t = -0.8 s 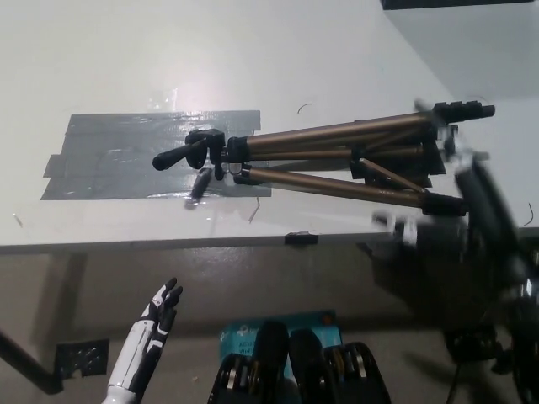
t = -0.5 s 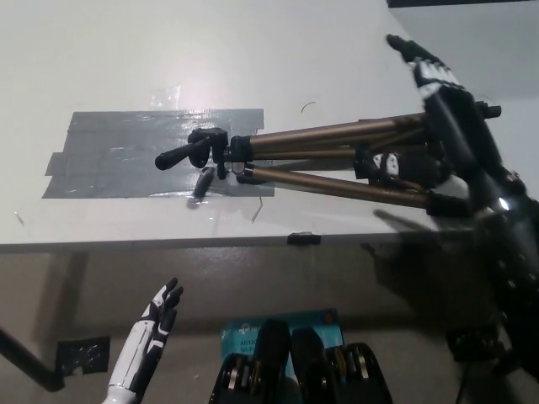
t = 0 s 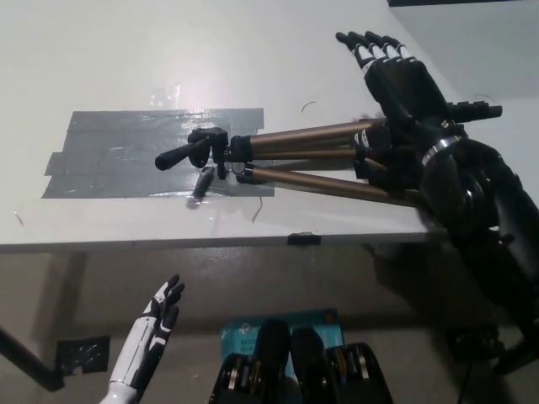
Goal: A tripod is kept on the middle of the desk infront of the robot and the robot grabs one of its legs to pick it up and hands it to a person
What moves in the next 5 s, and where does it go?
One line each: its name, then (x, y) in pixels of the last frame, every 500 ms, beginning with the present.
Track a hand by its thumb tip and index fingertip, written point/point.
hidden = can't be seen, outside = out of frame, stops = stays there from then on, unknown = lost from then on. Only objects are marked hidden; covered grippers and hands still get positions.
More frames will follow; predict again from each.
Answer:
bronze and black tripod: (334, 157) (334, 157) (332, 146) (334, 151) (326, 128) (312, 86) (313, 96) (315, 113) (284, 59) (215, 4) hidden
left robot hand: (175, 308)/(177, 276) (180, 307)/(181, 276) (181, 306)/(184, 275) (184, 300)/(187, 269) (187, 291)/(192, 260) (190, 284)/(196, 252) (192, 284)/(198, 252) (194, 284)/(200, 254) (195, 288)/(201, 258) (195, 291)/(200, 262) (194, 294)/(199, 265)
right robot hand: (355, 140)/(339, 36) (360, 157)/(343, 65) (356, 150)/(345, 82) (358, 152)/(339, 89) (353, 126)/(329, 57) (345, 77)/(321, 2) (344, 78)/(319, 17) (342, 99)/(309, 44) (329, 76)/(308, 18) (338, 119)/(322, 22) (387, 143)/(400, 30)
human hand: outside outside outside outside outside outside outside (306, 93)/(320, 83) (296, 53)/(314, 37) outside outside

